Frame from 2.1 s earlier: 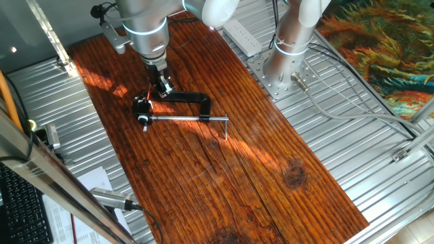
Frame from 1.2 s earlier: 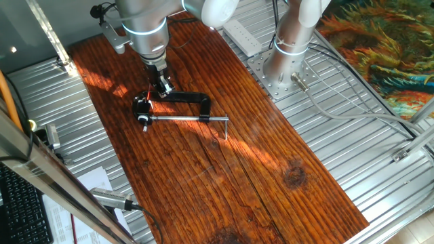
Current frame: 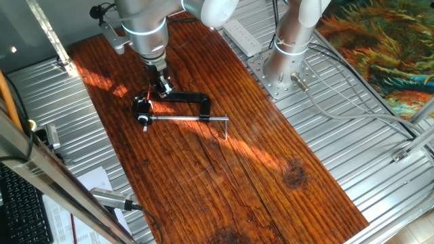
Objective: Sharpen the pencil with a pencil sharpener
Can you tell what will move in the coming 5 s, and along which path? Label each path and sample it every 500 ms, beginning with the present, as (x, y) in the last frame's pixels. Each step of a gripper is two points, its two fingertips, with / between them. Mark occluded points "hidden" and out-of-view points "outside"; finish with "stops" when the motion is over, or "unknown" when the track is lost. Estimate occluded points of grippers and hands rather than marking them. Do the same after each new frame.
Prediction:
robot gripper: (163, 97)/(170, 90) (163, 97)/(170, 90) (160, 99)/(168, 91) (153, 102)/(163, 94) (147, 107)/(157, 98) (142, 114)/(153, 103) (137, 120)/(148, 107) (135, 124)/(146, 110) stops

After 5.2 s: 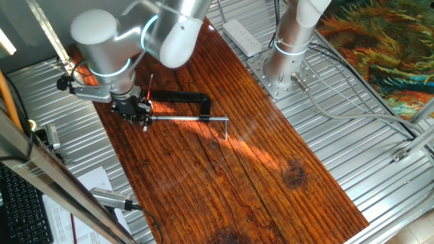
robot gripper: (136, 124)/(149, 113) (137, 129)/(150, 118) (137, 131)/(151, 121) (138, 131)/(151, 122) (140, 131)/(153, 123) (141, 131)/(152, 124) (143, 131)/(152, 125) stops

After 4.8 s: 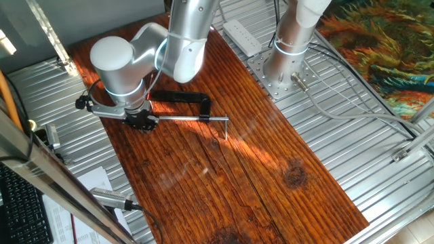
robot gripper: (146, 130)/(151, 127) (146, 130)/(151, 127) (146, 130)/(150, 127) (145, 130)/(149, 127) (142, 130)/(146, 127) (140, 129)/(144, 126) (138, 127)/(142, 125) stops

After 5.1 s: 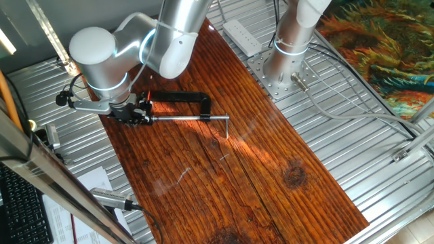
pencil sharpener crank handle: (142, 121) (142, 120) (143, 120) (144, 120) (145, 120) (148, 122) (149, 122) stops
robot gripper: (140, 124)/(144, 121) (140, 123)/(144, 121) (141, 123)/(145, 121) (143, 124)/(147, 121) (146, 125)/(151, 122) (152, 126)/(156, 123) (153, 126)/(157, 123) stops

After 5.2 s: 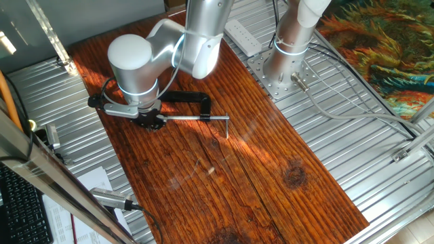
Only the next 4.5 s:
robot gripper: (155, 129)/(159, 126) (155, 130)/(159, 127) (153, 130)/(157, 127) (150, 130)/(154, 127) (148, 130)/(152, 127) (146, 130)/(151, 127) (143, 130)/(152, 126) (140, 131)/(154, 125) (138, 130)/(152, 122) (138, 127)/(152, 117)

